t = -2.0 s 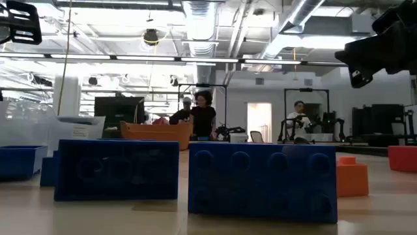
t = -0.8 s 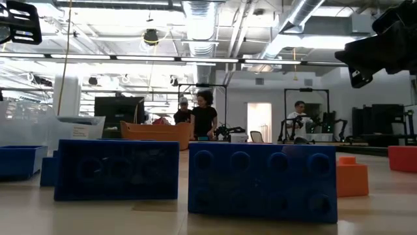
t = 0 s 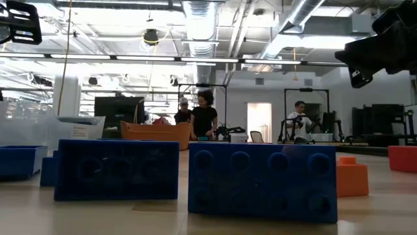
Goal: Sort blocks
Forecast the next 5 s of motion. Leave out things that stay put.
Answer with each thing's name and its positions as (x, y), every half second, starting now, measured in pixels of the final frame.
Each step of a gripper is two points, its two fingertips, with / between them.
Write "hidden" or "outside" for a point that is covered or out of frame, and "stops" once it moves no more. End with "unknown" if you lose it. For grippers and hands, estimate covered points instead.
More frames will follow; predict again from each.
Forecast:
robot's left gripper: outside outside outside outside outside outside (86, 21)/(86, 21) (101, 32)/(101, 32) (115, 43)/(115, 39) (130, 63)/(132, 59) (148, 107)/(153, 106)
robot's right gripper: (345, 51)/(337, 58) (345, 51)/(337, 58) (345, 50)/(337, 58) (345, 49)/(337, 57) (346, 47)/(338, 57) (342, 50)/(335, 60) (324, 66)/(321, 74) (304, 71)/(303, 77) (285, 61)/(286, 68) (263, 69)/(264, 75) (261, 84)/(263, 88)

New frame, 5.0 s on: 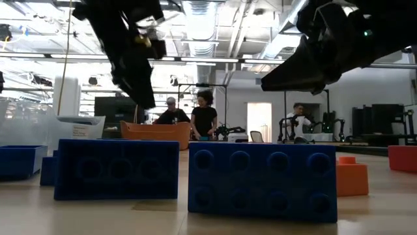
red block: hidden hidden hidden hidden hidden (92, 114) (94, 111) (90, 109) (85, 105) (85, 96) hidden
robot's left gripper: (148, 110)/(153, 109) (147, 137)/(151, 140) (145, 150)/(147, 152) (143, 117)/(144, 118) (104, 93)/(106, 95) (90, 122)/(93, 125) (99, 106)/(104, 109) (89, 112)/(93, 115) (85, 110)/(91, 116) (92, 100)/(95, 109) (96, 102)/(100, 106)

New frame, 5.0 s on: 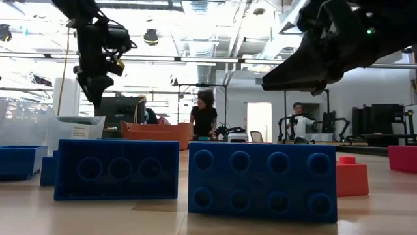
blue block: hidden hidden hidden hidden hidden hidden hidden (138, 102) (76, 91) hidden hidden
robot's left gripper: (94, 101)/(99, 106) (119, 95)/(118, 93) (116, 92)/(114, 84) (150, 103)/(137, 104) (153, 134)/(126, 142) (153, 148)/(127, 153) (152, 147)/(138, 150) (143, 93)/(133, 95) (64, 105)/(60, 106) (76, 99)/(70, 101) (117, 116)/(112, 112)
robot's right gripper: (262, 82)/(263, 87) (261, 89)/(262, 93) (261, 90)/(263, 94) (262, 91)/(263, 95) (262, 91)/(263, 95) (263, 92)/(264, 96) (263, 94)/(264, 97) (269, 98)/(270, 101) (270, 95)/(271, 99) (263, 91)/(264, 94) (262, 91)/(264, 95)

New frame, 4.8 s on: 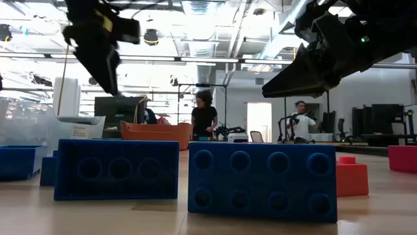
robot's left gripper: (118, 96)/(113, 94) (117, 125)/(114, 121) (109, 139)/(109, 137) (104, 144)/(102, 144) (88, 125)/(84, 126) (91, 141)/(81, 144) (138, 139)/(133, 143) (141, 120)/(137, 121) (136, 132)/(141, 128) (128, 157)/(130, 160) (137, 149)/(138, 153)
robot's right gripper: (262, 91)/(264, 95) (264, 92)/(265, 95) (264, 91)/(265, 95) (263, 90)/(265, 94) (263, 89)/(264, 93) (262, 84)/(263, 88) stops

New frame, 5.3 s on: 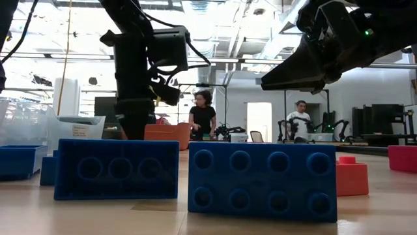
blue block: hidden hidden hidden hidden hidden hidden (83, 88) (51, 125) hidden hidden hidden
robot's left gripper: (138, 150)/(138, 151) (142, 140)/(142, 142) (154, 134)/(143, 139) (162, 133)/(152, 137) (161, 151)/(148, 159) (145, 146)/(137, 150) (93, 90)/(83, 89) (50, 106)/(36, 111) (111, 81)/(85, 78) (89, 110)/(23, 108) (71, 119)/outside

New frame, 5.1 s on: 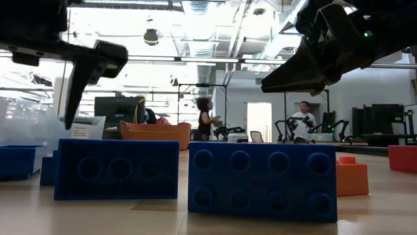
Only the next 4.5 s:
large blue block: (16, 163) (42, 149) (68, 135) (90, 116) hidden hidden hidden hidden hidden hidden
robot's left gripper: (66, 125)/outside (57, 151)/outside (52, 152)/(18, 156) (101, 103)/(86, 107) (52, 100)/(44, 103) (92, 91)/(85, 90) (118, 126)/(92, 117) (169, 87)/(145, 64) (224, 93)/(218, 87) (244, 123)/(235, 124)
robot's right gripper: (262, 85)/(263, 89) (262, 85)/(263, 89) (262, 85)/(263, 89) (262, 85)/(263, 89) (262, 85)/(263, 89) (261, 86)/(262, 90) (261, 87)/(262, 91) (262, 88)/(263, 92) (289, 93)/(289, 98) (297, 102)/(297, 106)

